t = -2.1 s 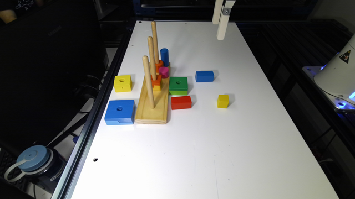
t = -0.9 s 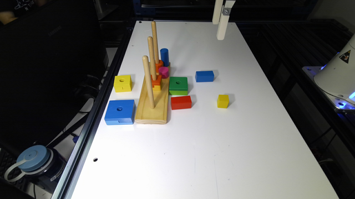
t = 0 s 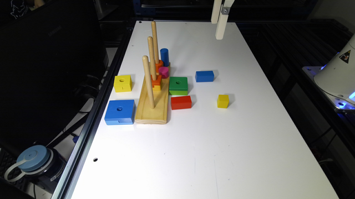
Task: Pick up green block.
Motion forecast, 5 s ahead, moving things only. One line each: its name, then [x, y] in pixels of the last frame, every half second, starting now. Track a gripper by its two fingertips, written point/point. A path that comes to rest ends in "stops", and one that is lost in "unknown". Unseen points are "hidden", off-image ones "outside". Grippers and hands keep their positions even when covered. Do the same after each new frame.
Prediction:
robot gripper: [219, 38]/[214, 23] [204, 40]/[200, 24] [190, 44]/[187, 28] [184, 47]/[182, 31] [180, 51]/[179, 34] [179, 62]/[177, 44] [178, 71]/[177, 53] [178, 78]/[176, 60] [178, 82]/[177, 64] [177, 88]/[177, 70] [177, 90]/[177, 71]

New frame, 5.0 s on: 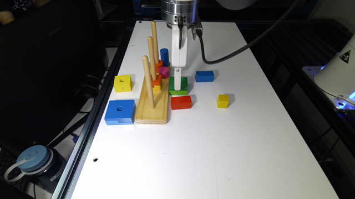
robot gripper: [177, 90]/[177, 71] [178, 93]/[177, 74] [178, 95]/[177, 76] [177, 95]/[177, 77] [177, 96]/[177, 78] [176, 96]/[176, 78] [176, 97]/[176, 80] [176, 98]/[176, 80] [176, 99]/[176, 82] stops

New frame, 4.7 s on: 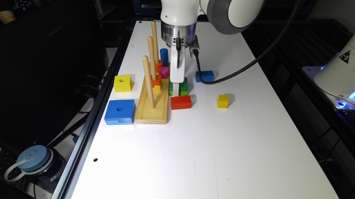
green square block: [179, 86] [179, 86] [179, 86] [178, 84] [178, 82] [177, 80] [178, 70] [179, 59] [180, 46] [182, 33] [183, 25]
robot gripper: [176, 97]/[176, 84] [176, 97]/[176, 84] [176, 97]/[176, 84] [175, 95]/[175, 82] [175, 93]/[175, 80] [174, 91]/[175, 78] [175, 82]/[175, 69] [176, 72]/[176, 59] [177, 59]/[176, 47] [178, 46]/[177, 34] [178, 39]/[177, 27]

